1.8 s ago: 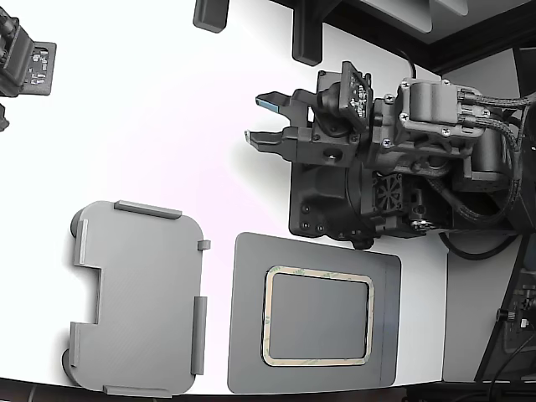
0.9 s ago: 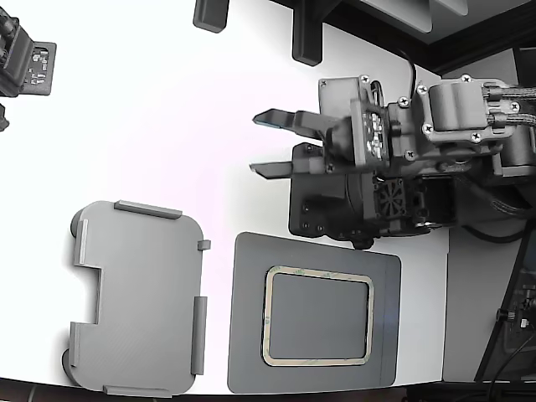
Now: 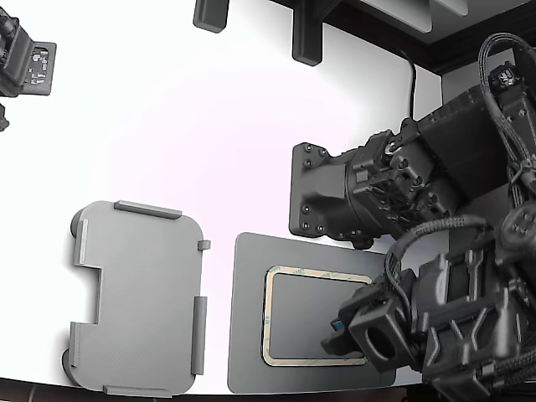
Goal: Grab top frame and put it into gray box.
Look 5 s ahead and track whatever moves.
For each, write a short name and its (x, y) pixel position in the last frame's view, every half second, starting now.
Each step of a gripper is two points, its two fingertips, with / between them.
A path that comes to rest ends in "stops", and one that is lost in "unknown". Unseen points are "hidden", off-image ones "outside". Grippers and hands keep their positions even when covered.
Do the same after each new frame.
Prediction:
black robot gripper: (332, 324)/(322, 344) (344, 344)/(337, 371) (353, 353)/(348, 385) (351, 349)/(348, 381) (347, 350)/(343, 382) (344, 351)/(341, 383) (342, 351)/(339, 382) (340, 350)/(336, 379) (338, 349)/(335, 375) (338, 348)/(335, 374) (338, 352)/(336, 370)

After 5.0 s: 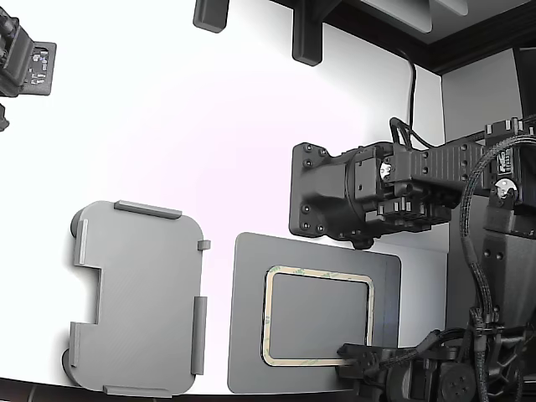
rectangular frame with tan tape: (319, 317) (323, 319) (325, 334) (320, 358) (279, 390) (196, 373) (169, 351) (159, 331) (148, 311) (146, 302) (142, 301)
black robot gripper: (338, 352)/(336, 370) (338, 362)/(336, 374) (321, 375)/(316, 385) (301, 385)/(298, 392) (266, 338)/(267, 350) (223, 306)/(219, 315) (210, 294)/(204, 302) (204, 286)/(198, 294) (198, 277)/(193, 286) (195, 266)/(190, 276) (190, 264)/(185, 274)

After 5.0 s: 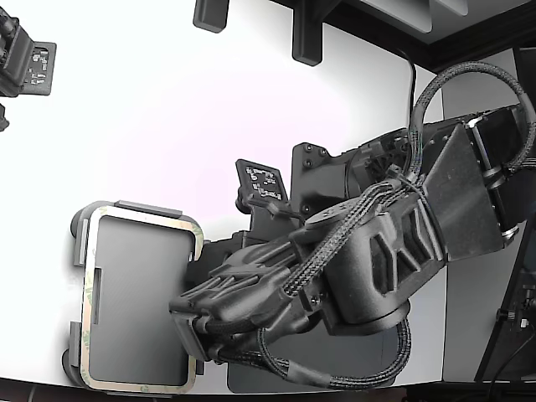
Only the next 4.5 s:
black robot gripper: (190, 264)/(185, 274) (192, 263)/(186, 273) (192, 263)/(187, 273) (190, 263)/(185, 273) (190, 260)/(183, 273) (190, 258)/(183, 274) (180, 237)/(162, 255) (190, 164)/(165, 190) (244, 89)/(230, 126) (257, 95)/(247, 132)

